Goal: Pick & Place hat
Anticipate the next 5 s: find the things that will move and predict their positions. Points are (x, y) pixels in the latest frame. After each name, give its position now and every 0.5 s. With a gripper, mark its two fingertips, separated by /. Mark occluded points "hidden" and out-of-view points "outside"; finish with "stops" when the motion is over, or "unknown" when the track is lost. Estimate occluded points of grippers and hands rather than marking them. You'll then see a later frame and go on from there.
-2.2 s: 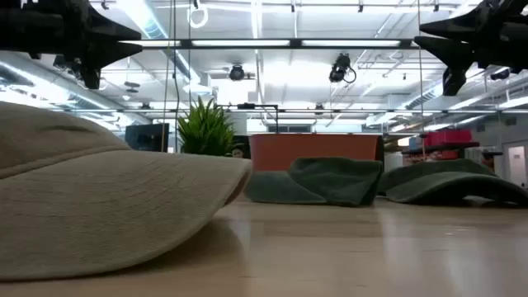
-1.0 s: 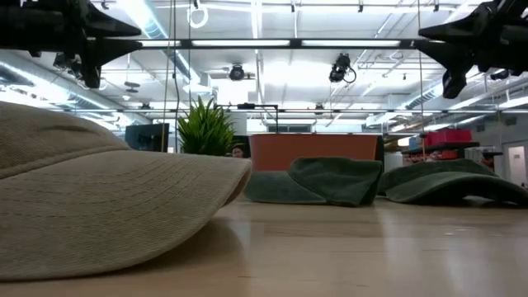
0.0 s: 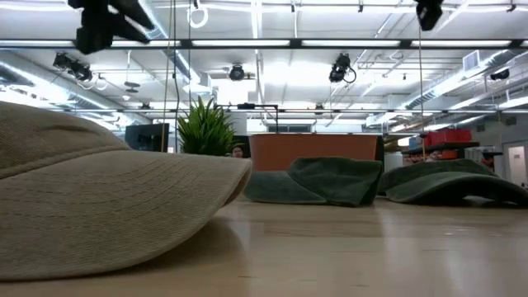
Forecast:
tan baseball cap: hidden hidden hidden hidden (109, 104) (117, 118) (124, 131) (132, 145) (137, 152) (142, 158) (144, 162)
robot's left gripper: (149, 46)/(152, 33) (128, 120)/(135, 112) (119, 162)/(129, 160) (141, 161)/(141, 161) (130, 80)/(130, 79) (140, 50)/(140, 50) (150, 69)/(150, 69) (151, 126)/(151, 126) (155, 135)/(155, 135) (155, 133)/(155, 133) (148, 149)/(148, 149)
robot's right gripper: outside (357, 14)/(356, 23) (352, 26)/(351, 34) stops

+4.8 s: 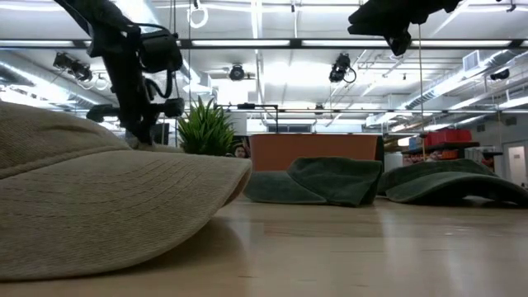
tan baseball cap: (99, 193) (99, 193) (99, 193) (99, 193) (99, 193) (101, 195) (105, 198) (109, 202) (113, 199) (102, 134) (115, 47)
robot's left gripper: (150, 144)/(150, 144) (146, 153)/(149, 153) (160, 138)/(172, 134) (167, 65)/(177, 56) (117, 24)/(130, 5) (74, 58)/(107, 25) outside/(57, 101) (20, 189)/(64, 174) (42, 180)/(43, 180) (68, 62)/(69, 62) outside
robot's right gripper: (349, 23)/(348, 32) (350, 25)/(349, 34) (349, 22)/(348, 31) (347, 15)/(346, 25) (347, 17)/(346, 26) (350, 16)/(348, 31) (354, 22)/(351, 40) stops

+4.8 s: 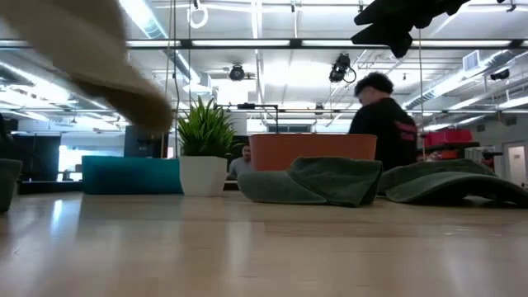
tan baseball cap: (82, 51) (164, 42) (171, 70) (159, 109) (148, 147) (145, 158) stops
robot's left gripper: outside (193, 5)/(193, 5) (180, 42)/(180, 42) (155, 99)/(155, 99) (162, 150)/(163, 150) (154, 157)/(162, 157) (163, 110)/(175, 108) (194, 49)/(204, 42) (195, 46)/(205, 38) (196, 43)/(205, 35) (196, 41)/(206, 33)
robot's right gripper: (355, 25)/(352, 42) (354, 24)/(352, 42) (354, 22)/(352, 41) (353, 22)/(351, 41) (353, 21)/(351, 41) (353, 21)/(351, 41) (350, 6)/(347, 28) outside/(399, 0) outside outside outside

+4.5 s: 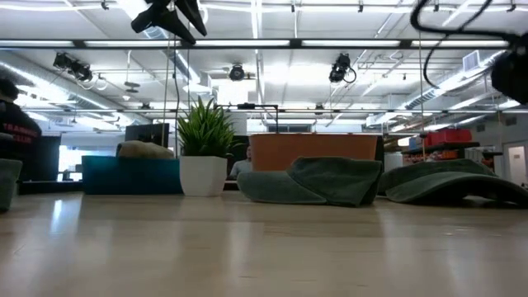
tan baseball cap: hidden hidden hidden (337, 35) (316, 42) (296, 50) (277, 53) (269, 46) (268, 62) (230, 61) (191, 62)
robot's left gripper: (196, 43)/(205, 35) (196, 41)/(206, 33) (200, 31)/(208, 20) outside outside (249, 34)/(257, 24) (253, 35)/(266, 16) (263, 47)/(278, 29) (269, 43)/(270, 41) (250, 20)/(251, 18) (194, 43)/(195, 42)
robot's right gripper: outside outside outside (335, 30)/(335, 30) (291, 28)/(291, 29) (288, 30)/(288, 30) (294, 40)/(294, 40) (287, 29)/(287, 29) (291, 35)/(292, 39) (290, 33)/(297, 47) (296, 38)/(302, 51)

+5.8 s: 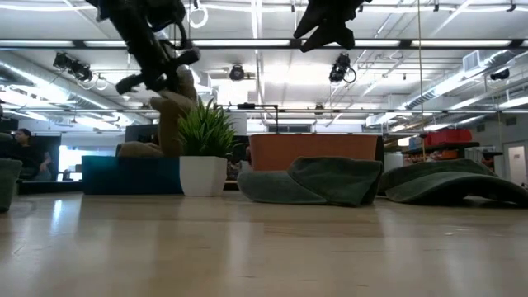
tan baseball cap: (177, 114) (180, 119) (167, 133) (152, 138) (144, 139) (142, 140) (141, 143) stops
robot's left gripper: (180, 105)/(181, 104) (185, 90)/(186, 89) (164, 118)/(165, 117) (140, 132)/(144, 132) (112, 135)/(128, 136) (108, 100)/(125, 101) (114, 138)/(114, 138) (112, 154)/(112, 154) (149, 92)/(149, 92) (186, 56)/(192, 51) (187, 55)/(195, 48)
robot's right gripper: (296, 38)/(302, 51) (296, 39)/(302, 51) (296, 39)/(302, 51) (296, 38)/(303, 51) (296, 38)/(303, 51) (296, 38)/(302, 51) (296, 38)/(302, 51) (296, 38)/(302, 51) (307, 39)/(311, 53) (326, 83)/(334, 94) (315, 152)/(325, 156)

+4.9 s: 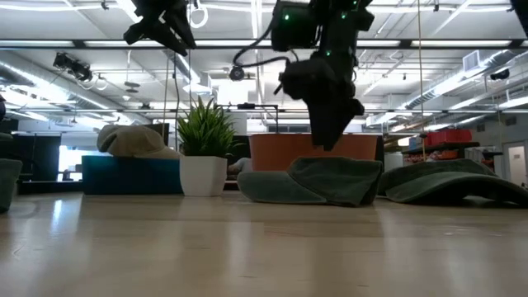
dark green baseball cap: (317, 182) (317, 182) (312, 185) (320, 157) (310, 78) (309, 106) hidden hidden hidden hidden hidden
robot's right gripper: (318, 144)/(328, 149) (298, 157)/(307, 161) (297, 177)/(306, 180) (304, 143)/(305, 144) (306, 61)/(306, 61) (303, 105)/(303, 105) (293, 142)/(293, 142) (293, 158)/(294, 158) (288, 157)/(292, 157) (310, 102)/(315, 106) (384, 84)/(383, 95)

